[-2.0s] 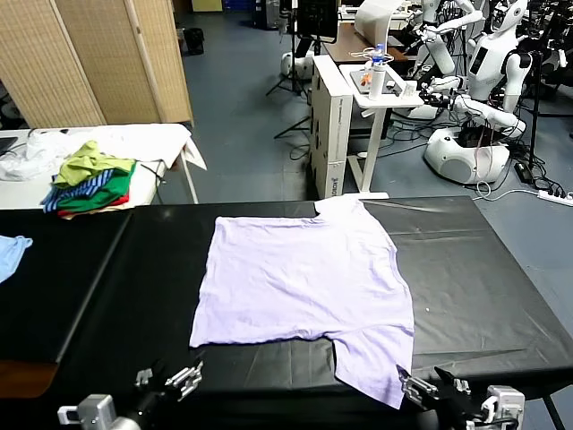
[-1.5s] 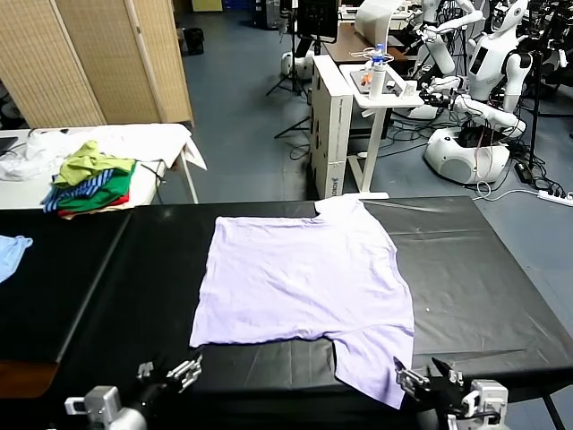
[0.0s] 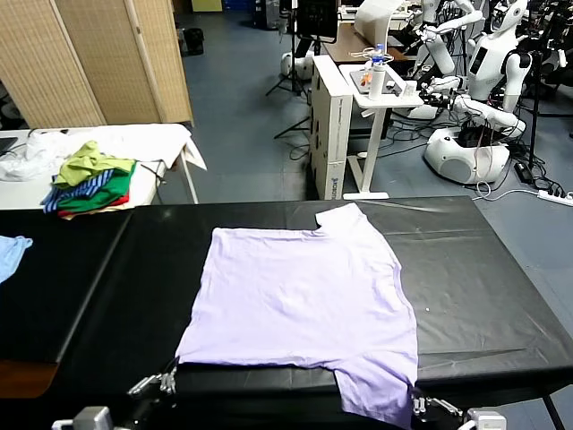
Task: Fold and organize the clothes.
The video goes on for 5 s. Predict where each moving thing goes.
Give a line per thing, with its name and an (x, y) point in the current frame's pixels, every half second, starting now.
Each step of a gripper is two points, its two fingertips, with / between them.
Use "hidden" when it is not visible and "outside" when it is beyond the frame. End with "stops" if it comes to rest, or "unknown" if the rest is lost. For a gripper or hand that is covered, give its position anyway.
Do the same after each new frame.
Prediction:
lavender T-shirt: (312, 304) (308, 295) (305, 284) (303, 274) (303, 272) (304, 272) (304, 272) (304, 272) (301, 277) (293, 295) (288, 310)
robot's left gripper: (181, 360)/(184, 360) (183, 330)/(187, 330) (191, 300)/(194, 300) (195, 293)/(198, 293) (194, 293)/(205, 293) (179, 308)/(214, 306) (179, 318)/(214, 316) (190, 318)/(211, 317) (192, 323)/(196, 323) (176, 355)/(180, 355) (159, 374)/(175, 372)
robot's right gripper: (398, 359)/(395, 359) (395, 301)/(391, 301) (381, 276)/(378, 276) (382, 268)/(379, 268) (385, 276)/(370, 278) (407, 300)/(373, 303) (418, 315)/(387, 317) (401, 314)/(392, 314) (405, 326)/(402, 326) (406, 353)/(403, 353) (411, 359)/(388, 364)

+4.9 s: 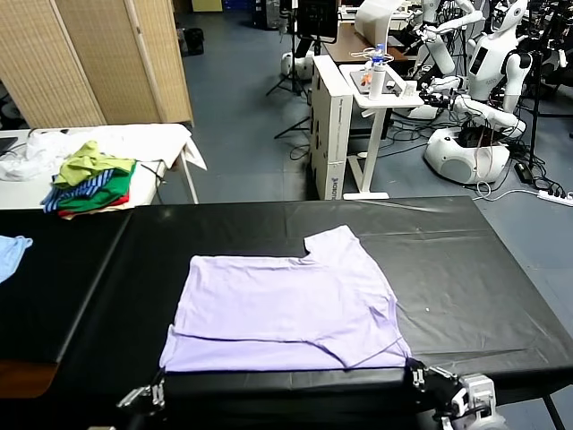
lavender T-shirt: (288, 310) (288, 311) (287, 312) (287, 312) (287, 312) (287, 312) (287, 312) (289, 308) (288, 307) (287, 315) (289, 324)
robot's left gripper: (165, 371)/(172, 370) (135, 376)/(178, 370) (158, 303)/(194, 296) (170, 260)/(201, 256) (170, 254)/(200, 250) (179, 257)/(208, 254) (197, 260)/(201, 259) (198, 255)/(201, 254) (189, 255)/(192, 255) (188, 272)/(191, 272) (183, 297)/(187, 297)
robot's right gripper: (406, 360)/(394, 362) (414, 317)/(376, 324) (395, 252)/(362, 257) (382, 237)/(352, 240) (368, 235)/(340, 239) (365, 240)/(339, 244) (352, 240)/(347, 241) (352, 228)/(350, 229) (366, 233)/(363, 234) (378, 258)/(376, 259) (379, 294)/(376, 295)

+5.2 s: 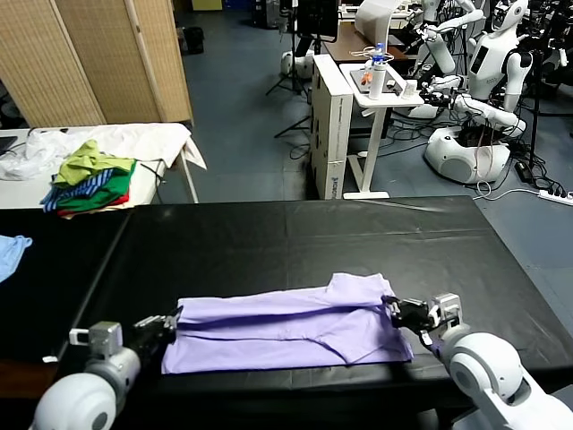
lavender T-shirt: (290, 327) (290, 328) (290, 329) (290, 329) (290, 329) (293, 322) (289, 321) (288, 322) (283, 321) (258, 320) (233, 319)
robot's left gripper: (184, 307)/(188, 308) (183, 320)/(188, 321) (159, 325)/(196, 324) (168, 306)/(203, 302) (171, 311)/(202, 306) (194, 302)/(197, 301) (176, 297)/(199, 296) (164, 310)/(198, 306) (168, 320)/(200, 313) (188, 320)/(192, 319) (160, 310)/(165, 310)
robot's right gripper: (381, 298)/(379, 299) (379, 304)/(377, 305) (406, 288)/(373, 297) (397, 272)/(364, 276) (385, 278)/(367, 279) (384, 276)/(381, 276) (401, 276)/(369, 276) (417, 278)/(383, 278) (425, 288)/(389, 288) stops

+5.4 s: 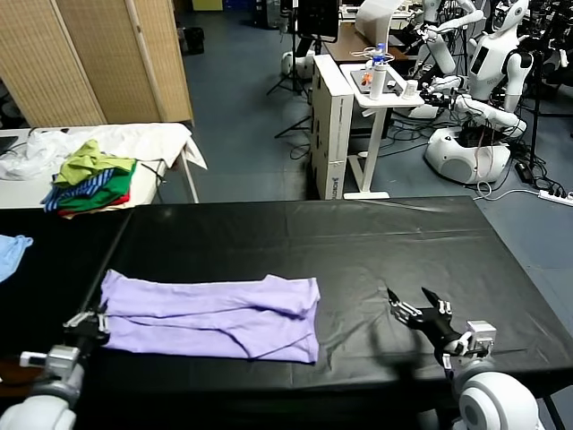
lavender T-shirt: (213, 318) (232, 318) (248, 318) (259, 319) stops
robot's left gripper: (109, 299)/(114, 300) (155, 297)/(160, 296) (242, 301)/(246, 300) (277, 297)/(281, 296) (286, 296)/(290, 296) (289, 305)/(315, 300) (229, 285)/(263, 285) (192, 290)/(228, 290) (187, 297)/(222, 296) (200, 308)/(229, 302) (208, 311)/(231, 302)
robot's right gripper: (417, 287)/(381, 288) (419, 297)/(383, 297) (420, 305)/(384, 304) (416, 309)/(380, 308) (413, 310)/(378, 310) (391, 304)/(357, 309) (348, 293)/(316, 305) (322, 307)/(291, 326) (339, 294)/(306, 308) (378, 294)/(343, 301) (385, 296)/(350, 302)

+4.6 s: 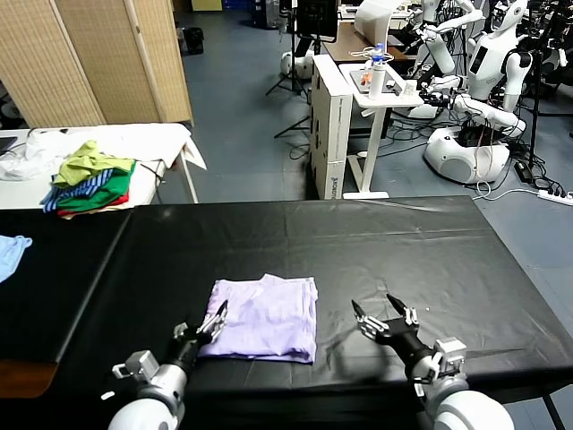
lavender T-shirt: (261, 319) (259, 319) (237, 316) (174, 306) (128, 294) (160, 299) (187, 306) (200, 309) (203, 309) (227, 307) (272, 299)
robot's left gripper: (202, 309)/(231, 302) (212, 309)/(228, 302) (204, 302)/(208, 301) (131, 281)/(136, 282) (74, 253)/(80, 254) (187, 281)/(191, 281) (246, 294)/(255, 293) (214, 280)/(252, 282) (176, 277)/(217, 278) (157, 280)/(199, 279) (154, 292)/(194, 288)
robot's right gripper: (382, 295)/(346, 301) (385, 297)/(350, 302) (387, 297)/(352, 303) (382, 296)/(347, 302) (378, 299)/(343, 305) (381, 304)/(346, 310) (370, 303)/(336, 310) (311, 299)/(280, 307) (262, 308)/(233, 319) (264, 312)/(261, 313) (318, 295)/(314, 297)

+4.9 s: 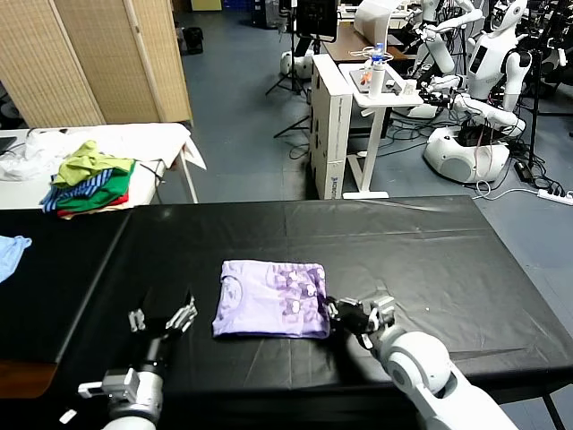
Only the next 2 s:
robot's left gripper: (154, 288)/(195, 285) (153, 300)/(193, 296) (144, 328)/(186, 325) (142, 358)/(187, 357) (146, 370)/(191, 368)
robot's right gripper: (313, 297)/(311, 298) (345, 283)/(315, 298) (379, 285)/(344, 297) (430, 344)/(386, 347) (438, 371)/(392, 372)

